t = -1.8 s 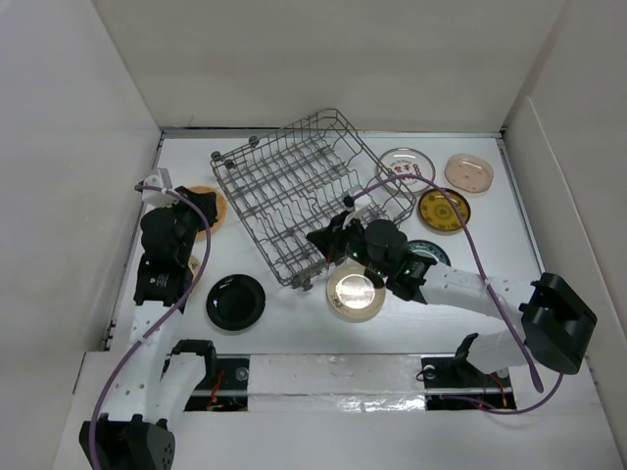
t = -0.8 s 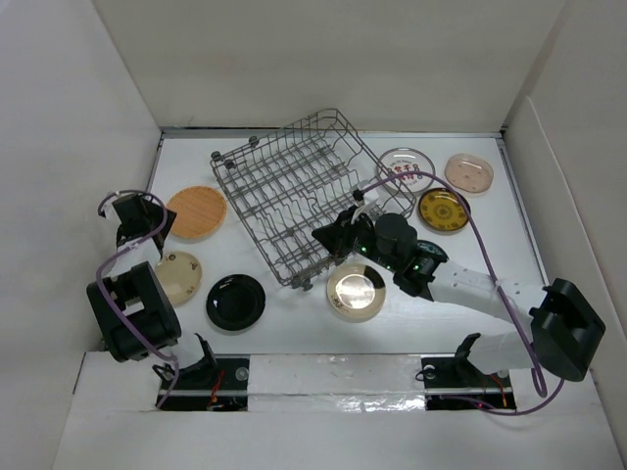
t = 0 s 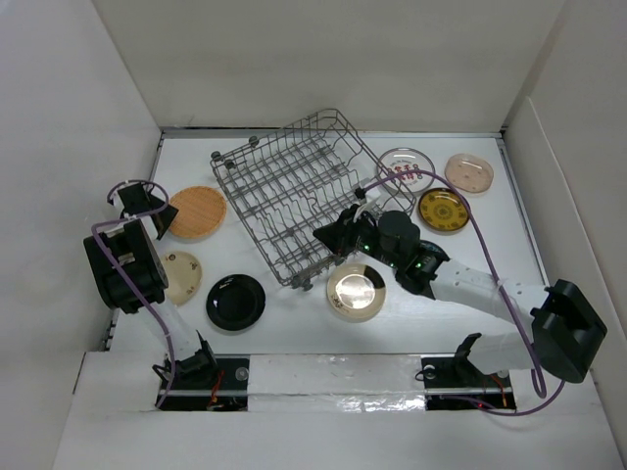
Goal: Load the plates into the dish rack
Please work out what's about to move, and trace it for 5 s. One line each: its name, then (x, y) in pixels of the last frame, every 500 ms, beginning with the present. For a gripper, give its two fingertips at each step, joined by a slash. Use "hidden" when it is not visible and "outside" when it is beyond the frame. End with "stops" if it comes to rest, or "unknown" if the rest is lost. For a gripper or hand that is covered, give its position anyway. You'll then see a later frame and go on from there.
orange wicker plate: (196, 211) (195, 207) (173, 201) (195, 195) (253, 202) (276, 223) (286, 212) (333, 174) (365, 151) (360, 158) (358, 164)
robot's left gripper: (165, 224)/(172, 212) (166, 210)/(167, 208) (148, 213)/(150, 210) (143, 182)/(145, 180) (217, 199)/(218, 198) (249, 209)/(250, 210) (246, 200)/(257, 213) (241, 190)/(262, 197) (251, 201)/(273, 211) stops
robot's right gripper: (312, 232)/(313, 232) (312, 233)/(312, 232) (312, 233)/(312, 233) (304, 241)/(316, 232) (300, 229)/(317, 211) (294, 221)/(306, 209) (300, 210)/(300, 210) (367, 136)/(367, 136) (379, 154)/(379, 154) (367, 159)/(367, 159) (358, 163)/(372, 160)

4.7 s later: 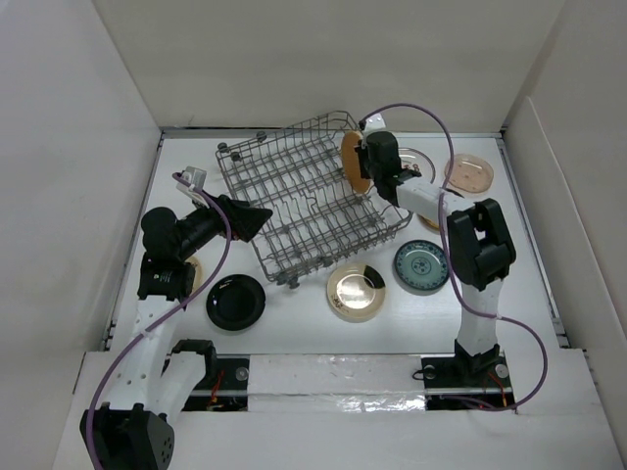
translucent pink plate: (469, 173) (469, 173) (469, 173) (469, 173) (467, 169) (466, 156) (381, 118) (334, 139) hidden hidden (346, 168)
robot's left gripper: (248, 202)/(271, 210) (248, 202)/(271, 210) (252, 204)/(269, 210) (262, 208)/(267, 210) (258, 207)/(267, 211) (253, 203)/(265, 208) (246, 201)/(266, 209) stops
robot's right gripper: (365, 160)/(365, 160) (361, 156)/(378, 153) (456, 152)/(456, 152) (486, 186)/(491, 197) (479, 185)/(479, 186) (485, 170)/(485, 170) (420, 97)/(420, 97) (364, 141)/(364, 141) (372, 151)/(372, 151) (367, 159)/(367, 159) (349, 179)/(354, 177)

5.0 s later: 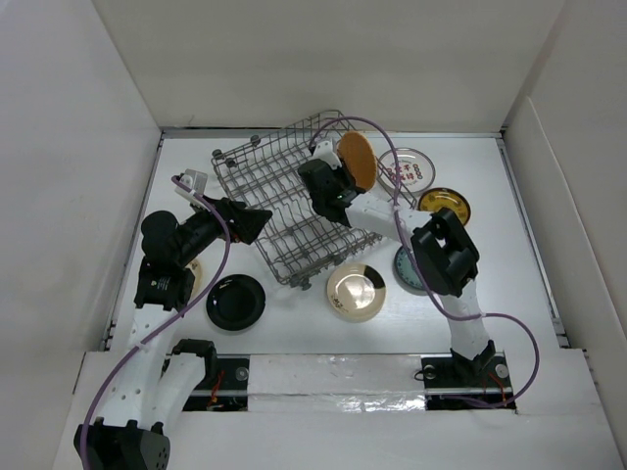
black plate: (235, 303) (235, 303) (235, 303) (235, 303) (235, 303) (235, 303) (235, 303) (235, 303) (235, 303) (230, 306) (241, 315)
robot's left gripper: (245, 202)/(271, 211) (245, 202)/(271, 211) (228, 200)/(259, 202) (230, 195)/(232, 195) (226, 194)/(238, 194) (232, 197)/(245, 201) (233, 199)/(247, 203) (238, 202)/(251, 208) (236, 204)/(250, 211) stops
robot's right gripper: (349, 179)/(354, 177) (345, 150)/(366, 148) (296, 186)/(296, 186) (260, 242)/(260, 242) (257, 299)/(260, 296) (249, 343)/(254, 332) (249, 336)/(257, 326) (257, 321)/(271, 317) (256, 315)/(268, 317) (256, 314)/(256, 314) (269, 324)/(269, 324)

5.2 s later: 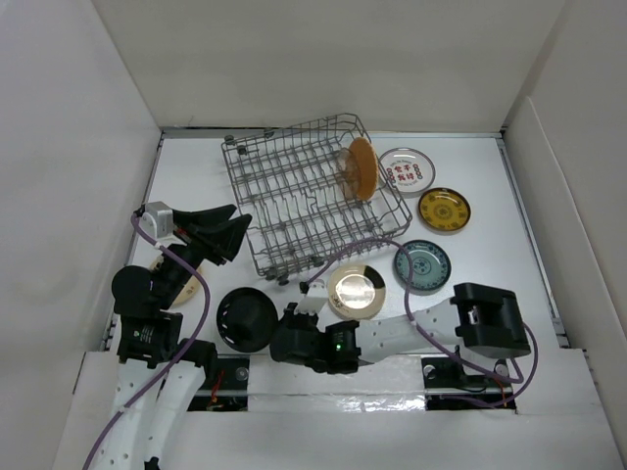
black plate: (247, 319) (299, 233) (361, 139) hidden hidden hidden (341, 177) hidden (341, 177) stops
robot's left gripper: (236, 205)/(249, 212) (234, 204)/(235, 205) (226, 203)/(240, 206) (223, 202)/(239, 204) (221, 201)/(238, 202) (222, 201)/(238, 202) (222, 201)/(238, 202) (221, 201)/(237, 201) (203, 202)/(205, 203) stops
robot's right gripper: (274, 325)/(274, 325) (345, 215)/(345, 215) (375, 141)/(375, 141) (356, 145)/(356, 145) (353, 158)/(353, 158) (352, 169)/(352, 169) (348, 186)/(354, 184) (332, 165)/(348, 162) (236, 208)/(236, 208) (172, 241)/(172, 241) (178, 262)/(191, 253)

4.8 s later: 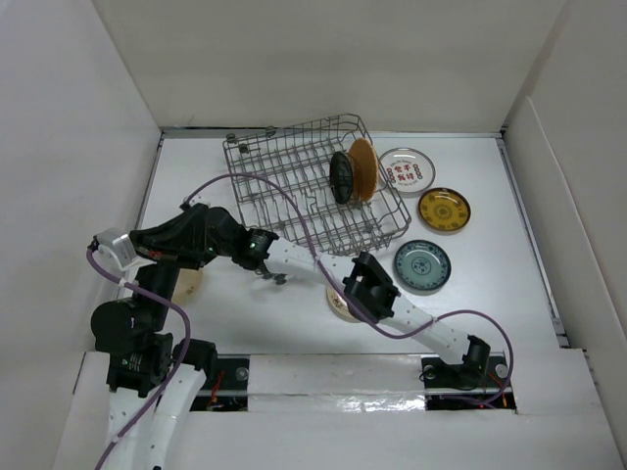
cream floral plate: (174, 279) (174, 279) (173, 281) (177, 300) (177, 259) (219, 206) (302, 157) hidden hidden hidden (331, 180)
robot's left gripper: (202, 202)/(205, 203) (203, 202)/(207, 204) (204, 203)/(208, 204) (197, 206)/(202, 207) (195, 206)/(200, 207) (196, 204)/(201, 205) (205, 204)/(211, 206) (209, 204)/(215, 206) stops
robot's right gripper: (177, 260)/(188, 252) (184, 269)/(198, 260) (189, 279)/(198, 273) (195, 281)/(195, 281) (192, 253)/(192, 253) (249, 192)/(249, 192) (335, 152)/(335, 152) (351, 158)/(351, 158) (349, 170)/(349, 170) (339, 182)/(349, 179) (345, 186)/(345, 186)

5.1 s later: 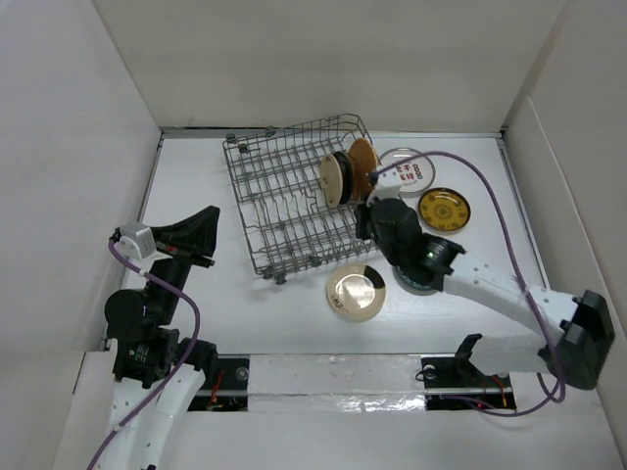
cream plate with dark patch: (356, 292) (356, 292) (351, 298) (341, 311) (316, 223) (312, 166) hidden hidden (322, 182) stops
robot's left gripper: (214, 205)/(217, 206) (213, 205)/(218, 206) (214, 198)/(222, 199) (220, 201)/(231, 203) (214, 200)/(225, 202) (216, 200)/(228, 202) (217, 200)/(229, 202) (221, 200)/(233, 202) (220, 199)/(232, 201) (222, 200)/(233, 202) (231, 203)/(233, 203)
robot's right gripper: (354, 209)/(354, 209) (380, 287)/(398, 290) (369, 291)/(372, 292) (365, 304)/(365, 304) (335, 248)/(335, 248) (335, 153)/(335, 153) (337, 155)/(337, 155) (335, 172)/(335, 172) (325, 188)/(335, 184) (393, 160)/(393, 160) (459, 209)/(468, 221)

